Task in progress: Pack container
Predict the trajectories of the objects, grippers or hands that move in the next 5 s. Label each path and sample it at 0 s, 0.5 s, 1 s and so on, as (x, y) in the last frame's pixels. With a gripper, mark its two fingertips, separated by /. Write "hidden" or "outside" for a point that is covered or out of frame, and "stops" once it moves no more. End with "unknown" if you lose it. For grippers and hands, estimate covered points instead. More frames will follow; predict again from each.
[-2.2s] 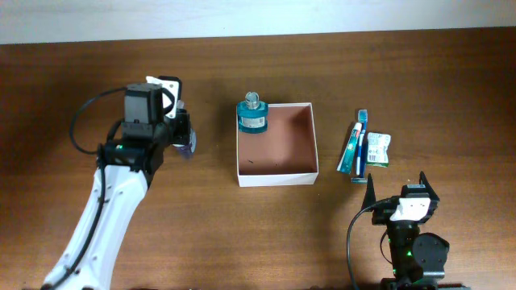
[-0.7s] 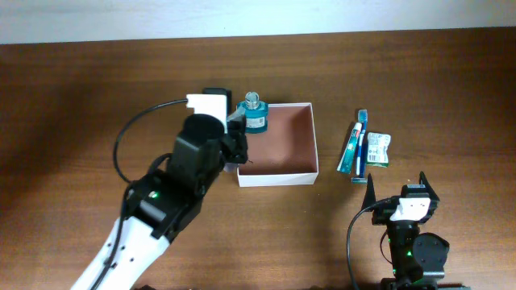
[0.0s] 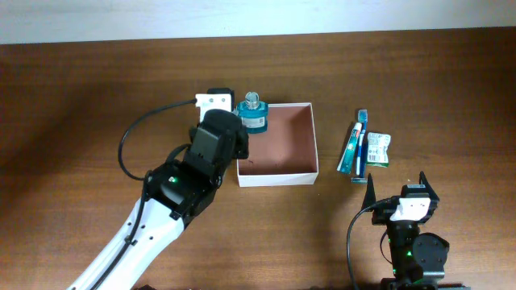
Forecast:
clear spray bottle with purple liquid: (224, 139) (203, 134) (204, 133) (205, 133) (205, 133) (199, 135) (195, 137) stops
robot's left gripper: (219, 119)/(235, 119) (193, 119)/(209, 118) (188, 115)/(203, 116) (198, 111)/(213, 114) (203, 109)/(216, 112) (196, 115)/(209, 117) (184, 119)/(203, 121) (180, 120)/(199, 121) (182, 118)/(202, 119) (181, 116)/(201, 117) (180, 115)/(200, 116)

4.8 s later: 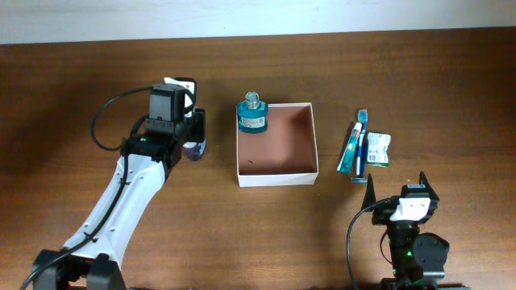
clear spray bottle with purple liquid: (193, 138) (194, 138) (194, 138) (196, 136) (200, 138) (207, 139) (209, 137) (196, 135) (185, 136) stops
robot's left gripper: (180, 114)/(200, 116) (181, 113)/(200, 114) (184, 114)/(197, 114) (182, 109)/(196, 110) (189, 111)/(204, 112) (207, 111)/(222, 111) (199, 114)/(215, 114) (194, 114)/(207, 113) (188, 107)/(200, 108) (195, 114)/(206, 116) (193, 111)/(204, 113)

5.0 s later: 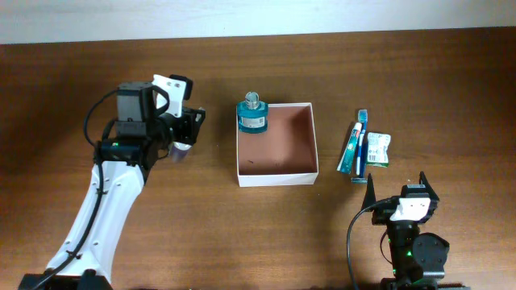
clear spray bottle with purple liquid: (185, 137) (183, 129) (181, 121) (183, 124) (184, 124) (186, 109) (205, 101) (229, 112) (243, 116) (250, 115) (262, 119)
robot's left gripper: (193, 111)/(204, 113) (180, 104)/(187, 106) (183, 96)/(188, 97) (186, 98)/(191, 99) (190, 102)/(193, 103) (190, 92)/(192, 93) (213, 83)/(214, 84) (232, 88)/(232, 88) (254, 94)/(255, 93) (256, 93)/(257, 92) (275, 101)/(276, 101)

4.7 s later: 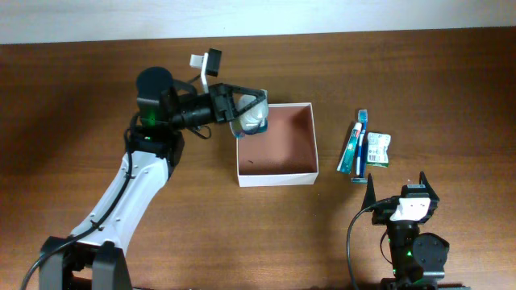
clear spray bottle with purple liquid: (253, 114) (267, 122) (265, 135) (264, 138) (261, 142) (257, 143) (253, 144) (252, 147) (244, 147) stops
robot's left gripper: (264, 96)/(265, 96) (280, 104)/(280, 103) (279, 116)/(280, 116) (276, 124)/(277, 123) (275, 125)/(275, 125) (266, 123)/(267, 123) (261, 122)/(263, 121) (256, 125)/(260, 122) (245, 129)/(251, 125) (228, 116)/(235, 112) (204, 120)/(204, 120)

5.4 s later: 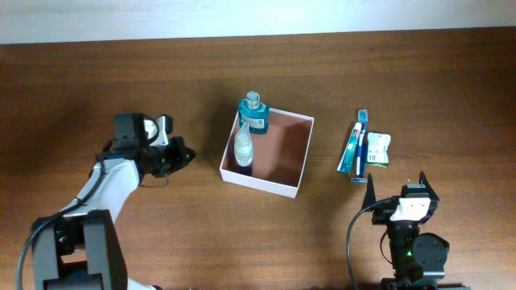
robot's left gripper: (196, 154)/(196, 154) (223, 163)/(223, 163) (223, 177)/(223, 177) (225, 164)/(225, 164) (209, 164)/(209, 164) (211, 164)/(211, 164) (220, 164)/(220, 164) (220, 166)/(220, 166) (229, 165)/(229, 165) (233, 168)/(233, 168) (243, 168)/(243, 168)

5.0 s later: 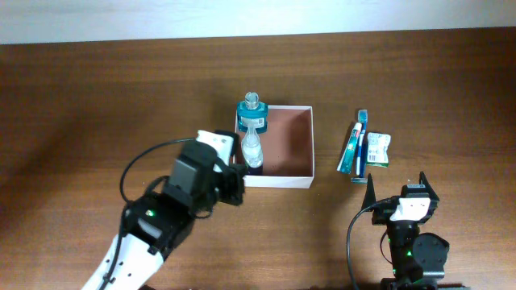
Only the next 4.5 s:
robot's left gripper: (243, 168)/(243, 168) (269, 148)/(269, 148) (286, 154)/(286, 154) (285, 163)/(285, 163) (278, 163)/(278, 163) (268, 164)/(268, 164) (269, 161)/(269, 161) (273, 160)/(273, 160) (265, 160)/(265, 160) (278, 164)/(278, 164)

